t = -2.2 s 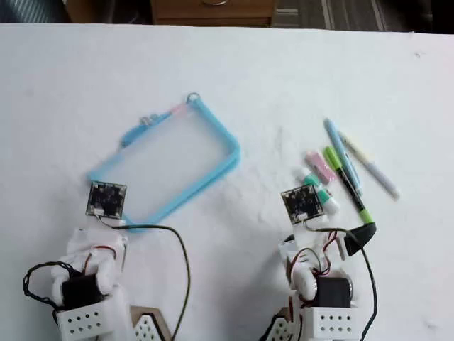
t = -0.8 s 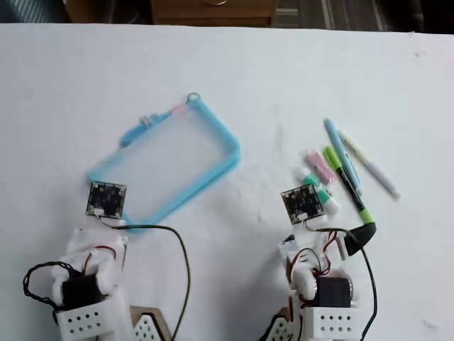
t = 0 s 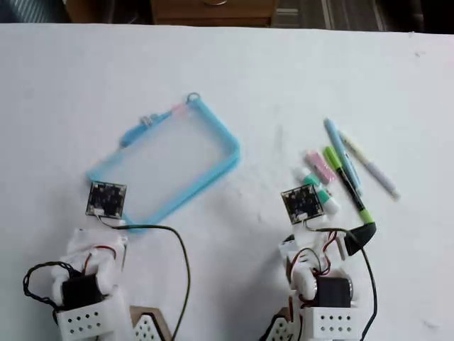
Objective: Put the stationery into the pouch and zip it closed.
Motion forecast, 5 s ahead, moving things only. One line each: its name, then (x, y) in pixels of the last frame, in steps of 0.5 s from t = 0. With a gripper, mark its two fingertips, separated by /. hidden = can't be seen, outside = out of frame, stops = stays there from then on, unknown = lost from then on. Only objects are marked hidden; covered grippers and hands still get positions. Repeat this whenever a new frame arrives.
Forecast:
left gripper: (103, 234)/(111, 235) (103, 234)/(111, 235) (103, 234)/(111, 235) (103, 234)/(111, 235) (95, 227)/(120, 224) (82, 215)/(128, 206) (77, 212)/(114, 203) (72, 209)/(100, 200) (65, 207)/(90, 198) (60, 207)/(84, 198) (57, 204)/(81, 195)
right gripper: (294, 234)/(375, 223) (292, 198)/(383, 193) (288, 198)/(373, 186) (278, 205)/(320, 184) (283, 203)/(291, 197) (276, 197)/(284, 191) (249, 179)/(257, 173) (221, 161)/(229, 156) (208, 140)/(217, 135) (216, 132)/(225, 129) (219, 142)/(228, 139)

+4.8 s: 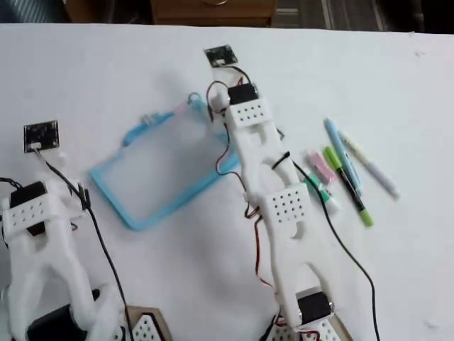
translucent blue zipper pouch: (165, 164) (150, 182) (117, 231) (104, 250) (104, 250) (104, 250) (117, 214) (129, 183) (125, 180) (99, 189) (96, 182)
left gripper: (60, 207)/(84, 198) (55, 200)/(79, 192) outside outside outside outside outside (2, 182)/(30, 168) (0, 163)/(16, 139) outside (0, 170)/(43, 163)
right gripper: (221, 134)/(230, 131) (210, 158)/(218, 154) (174, 190)/(182, 185) (160, 170)/(175, 160) (153, 168)/(171, 158) (153, 164)/(160, 159) (132, 114)/(143, 109) (108, 80)/(120, 74) (61, 108)/(75, 100) (7, 126)/(22, 117) (15, 109)/(31, 99)

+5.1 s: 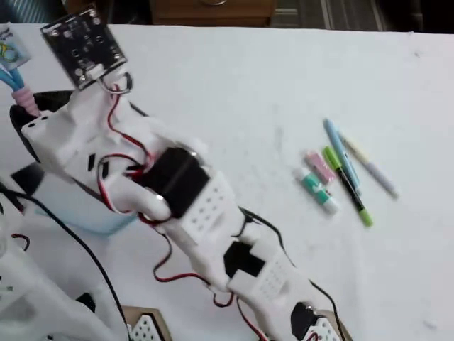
translucent blue zipper pouch: (96, 181) (75, 192) (71, 194) (68, 199) (129, 162) (153, 140) (146, 138) (139, 135) (147, 134) stops
left gripper: (0, 170)/(43, 163) (0, 199)/(23, 187) (0, 199)/(24, 188) (0, 198)/(27, 187) (0, 169)/(56, 171) (6, 152)/(78, 156) (15, 144)/(89, 143) (25, 135)/(100, 130) (10, 128)/(83, 97) (26, 115)/(88, 86) (37, 108)/(93, 84)
right gripper: (17, 105)/(33, 96) (0, 138)/(0, 129) (0, 128)/(0, 119) (0, 118)/(0, 108) (70, 86)/(85, 79) (108, 78)/(121, 73) (99, 79)/(112, 74) (90, 80)/(102, 75) (106, 67)/(118, 64) (105, 66)/(118, 63) (110, 66)/(125, 62)

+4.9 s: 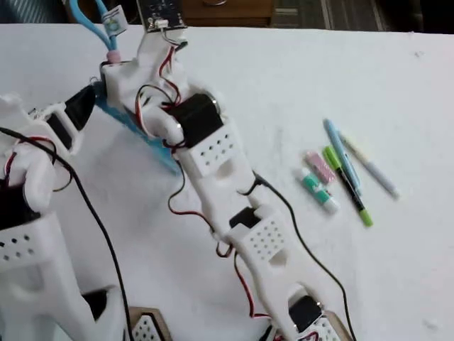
translucent blue zipper pouch: (145, 132) (141, 130) (136, 127) (131, 124) (135, 126) (139, 128) (163, 161) (168, 168) (168, 168) (170, 169) (174, 171)
left gripper: (35, 110)/(94, 85) (48, 101)/(90, 83) (60, 92)/(85, 82) (73, 82)/(81, 81) (75, 88)/(83, 86) (77, 93)/(85, 91) (60, 162)/(86, 160) outside outside outside outside
right gripper: (106, 64)/(120, 61) (124, 73)/(147, 68) (141, 82)/(173, 75) (159, 92)/(200, 82) (166, 106)/(199, 93) (174, 120)/(199, 104) (187, 151)/(211, 134) (135, 174)/(156, 156) (115, 190)/(136, 170) (115, 191)/(135, 173) (121, 185)/(139, 168)

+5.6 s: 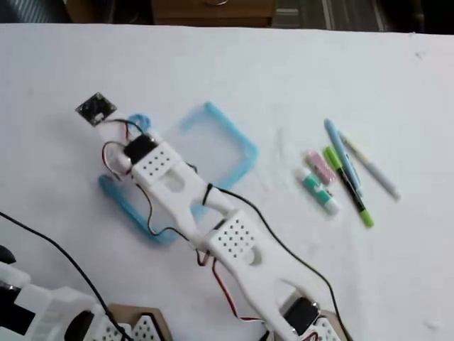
translucent blue zipper pouch: (178, 174) (188, 179) (199, 184) (199, 184) (187, 175) (148, 181) (113, 204) (118, 203) (122, 195) (125, 192) (128, 189)
left gripper: outside outside outside outside outside outside outside outside outside (0, 133)/(49, 111) (4, 116)/(70, 96)
right gripper: (128, 177)/(143, 163) (122, 192)/(137, 177) (116, 207)/(131, 192) (119, 202)/(126, 196) (92, 148)/(101, 141) (79, 92)/(94, 83) (79, 96)/(94, 88) (75, 109)/(87, 101) (77, 113)/(89, 105) (82, 111)/(95, 104) (91, 103)/(104, 96)

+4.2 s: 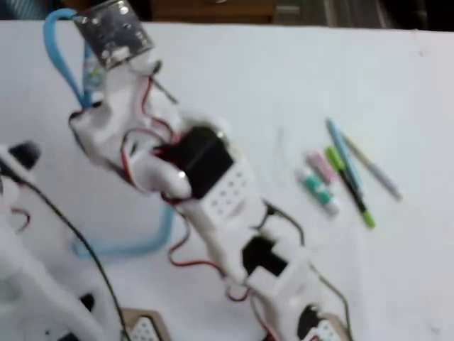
translucent blue zipper pouch: (124, 192) (126, 192) (129, 187) (131, 185) (122, 189) (116, 191) (115, 191) (116, 190) (117, 190) stops
left gripper: (0, 156)/(38, 145) (0, 118)/(56, 89) (6, 114)/(79, 101) (39, 122)/(99, 103) (56, 137)/(80, 128) (61, 145)/(71, 142) (62, 146)/(70, 143) (63, 145)/(72, 142) (65, 145)/(73, 142) (68, 145)/(76, 142) (69, 145)/(77, 142)
right gripper: (79, 114)/(92, 107) (84, 109)/(97, 102) (96, 99)/(109, 92) (101, 94)/(114, 88) (98, 97)/(111, 90) (106, 91)/(119, 85) (148, 74)/(159, 69) (175, 69)/(185, 64) (186, 73)/(196, 69) (199, 80)/(208, 75) (209, 100)/(225, 90)

